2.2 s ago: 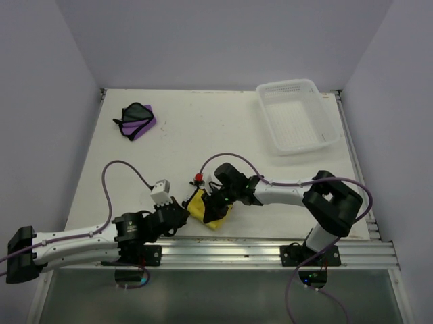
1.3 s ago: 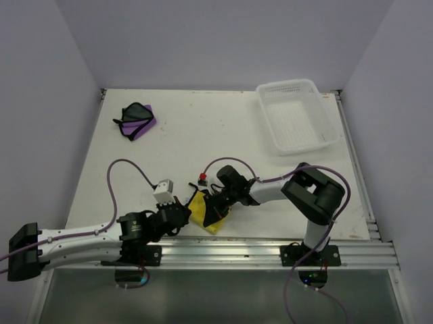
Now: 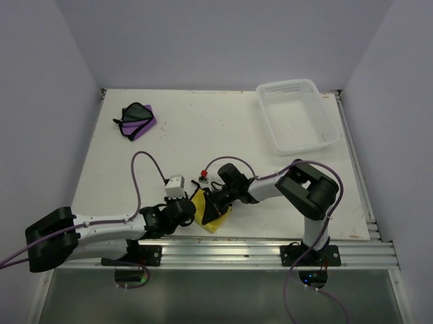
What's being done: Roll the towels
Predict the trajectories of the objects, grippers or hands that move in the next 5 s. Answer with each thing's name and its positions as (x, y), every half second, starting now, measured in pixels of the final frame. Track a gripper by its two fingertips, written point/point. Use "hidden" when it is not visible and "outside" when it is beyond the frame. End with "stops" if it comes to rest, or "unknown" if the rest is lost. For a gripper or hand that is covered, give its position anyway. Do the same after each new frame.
yellow towel: (210, 210) (214, 207) (215, 206) (215, 205) (216, 205) (216, 205) (216, 204) (216, 202) stops
robot's left gripper: (191, 204)/(191, 204) (194, 202)/(194, 202) (197, 201)/(197, 201) (198, 201)/(198, 201) (199, 201)/(199, 201) (198, 201)/(198, 201) (198, 200)/(198, 200) stops
robot's right gripper: (203, 223)/(203, 222) (202, 217)/(205, 214) (212, 223)/(217, 217) (214, 227)/(221, 220) (214, 229)/(218, 225) (216, 228)/(216, 228) (214, 226)/(215, 226) (217, 217)/(223, 215) (217, 217)/(217, 217) (209, 218)/(209, 218) (211, 217)/(213, 215)

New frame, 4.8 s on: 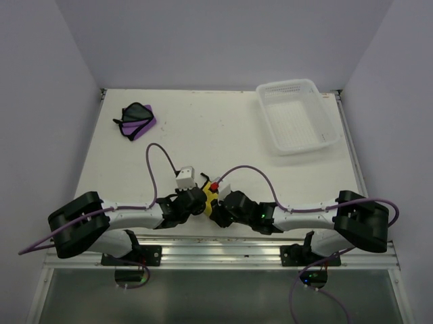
yellow towel: (218, 200) (218, 199) (218, 199) (218, 197) (218, 197) (218, 196) (218, 196) (215, 199) (210, 203) (207, 204) (206, 206)
robot's left gripper: (200, 197)/(200, 197) (200, 198)/(200, 198) (200, 198)/(200, 198) (199, 198)/(199, 198) (201, 199)/(201, 199) (201, 199)/(201, 199) (200, 199)/(200, 199) (196, 199)/(196, 199) (189, 195)/(189, 195) (187, 191)/(187, 191) (191, 194)/(191, 194)
robot's right gripper: (210, 217)/(212, 215) (212, 219)/(216, 215) (211, 221)/(216, 216) (212, 221)/(217, 215) (214, 220)/(220, 213) (218, 216)/(222, 212) (222, 213)/(222, 212) (220, 216)/(220, 215) (215, 218)/(215, 217) (209, 218)/(210, 218) (207, 216)/(207, 216)

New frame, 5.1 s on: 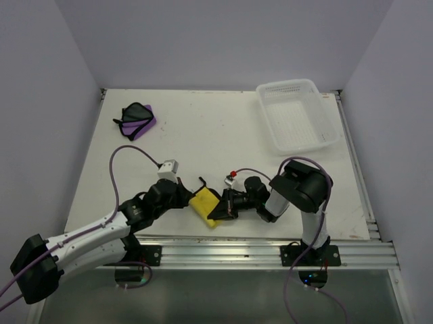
yellow towel: (206, 206) (208, 206) (209, 206) (209, 205) (210, 205) (211, 204) (213, 203) (215, 203) stops
robot's left gripper: (191, 194)/(191, 194) (198, 201)/(198, 201) (196, 206)/(196, 206) (199, 207)/(199, 207) (201, 203)/(201, 203) (204, 203)/(204, 203) stops
robot's right gripper: (207, 217)/(208, 218) (208, 219)/(208, 219) (209, 216)/(209, 216) (209, 216)/(209, 216) (209, 216)/(209, 216) (207, 212)/(210, 216) (214, 196)/(219, 196) (221, 224)/(231, 216) (212, 221)/(224, 211) (209, 218)/(216, 211) (206, 219)/(216, 211)

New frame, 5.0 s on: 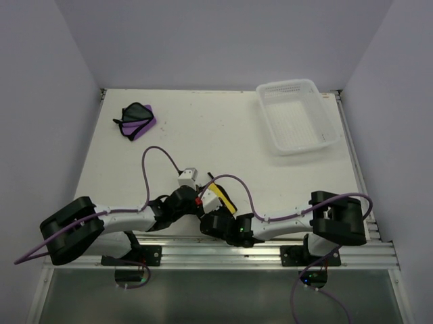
robot's left gripper: (206, 202)/(206, 202) (206, 202)/(206, 202) (206, 202)/(206, 202) (206, 202)/(206, 202) (201, 202)/(201, 202) (199, 200)/(199, 200) (203, 198)/(203, 198) (208, 198)/(208, 198) (213, 204)/(213, 204) (217, 205)/(217, 205) (219, 204)/(219, 204)
robot's right gripper: (208, 219)/(217, 212) (213, 222)/(221, 215) (213, 221)/(222, 214) (216, 219)/(218, 218) (220, 222)/(220, 222) (224, 216)/(224, 216) (221, 217)/(222, 217) (221, 218)/(221, 218) (219, 217)/(219, 217) (219, 216)/(219, 216) (220, 204)/(227, 204)

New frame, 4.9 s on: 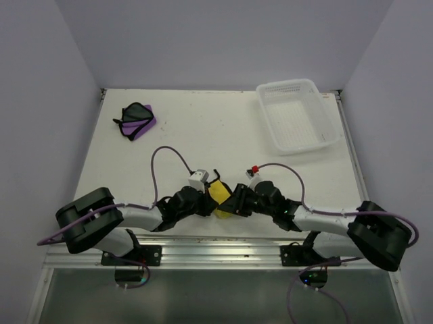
robot's left gripper: (218, 204)/(218, 204) (219, 204)/(219, 204) (219, 204)/(219, 204) (220, 206)/(220, 206) (220, 206)/(220, 206) (220, 206)/(220, 206) (219, 206)/(219, 206) (216, 205)/(216, 205) (212, 197)/(212, 197) (210, 196)/(210, 196) (216, 193)/(216, 193)
robot's right gripper: (218, 208)/(223, 209) (220, 231)/(228, 224) (216, 230)/(224, 218) (215, 228)/(223, 213) (221, 219)/(228, 209) (224, 216)/(224, 215) (225, 215)/(225, 214) (225, 217)/(226, 217) (225, 219)/(226, 219) (225, 223)/(225, 222) (227, 223)/(227, 223)

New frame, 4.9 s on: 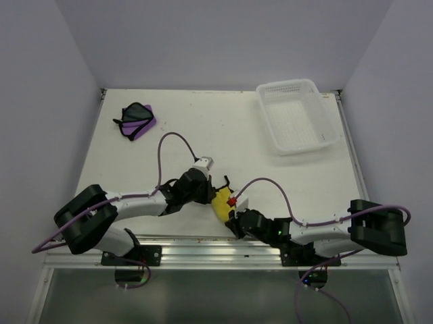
robot's left gripper: (215, 194)/(215, 194) (216, 193)/(216, 193) (214, 191)/(214, 191) (210, 190)/(210, 190) (208, 186)/(208, 186) (218, 192)/(218, 192) (223, 201)/(223, 201) (227, 199)/(227, 199) stops
robot's right gripper: (226, 224)/(226, 223) (232, 220)/(232, 220) (231, 218)/(231, 218) (229, 220)/(229, 220) (227, 220)/(227, 220) (226, 220)/(226, 220) (225, 220)/(226, 220) (231, 218)/(239, 217) (232, 218)/(242, 214) (224, 218)/(234, 211) (220, 215)/(230, 207)

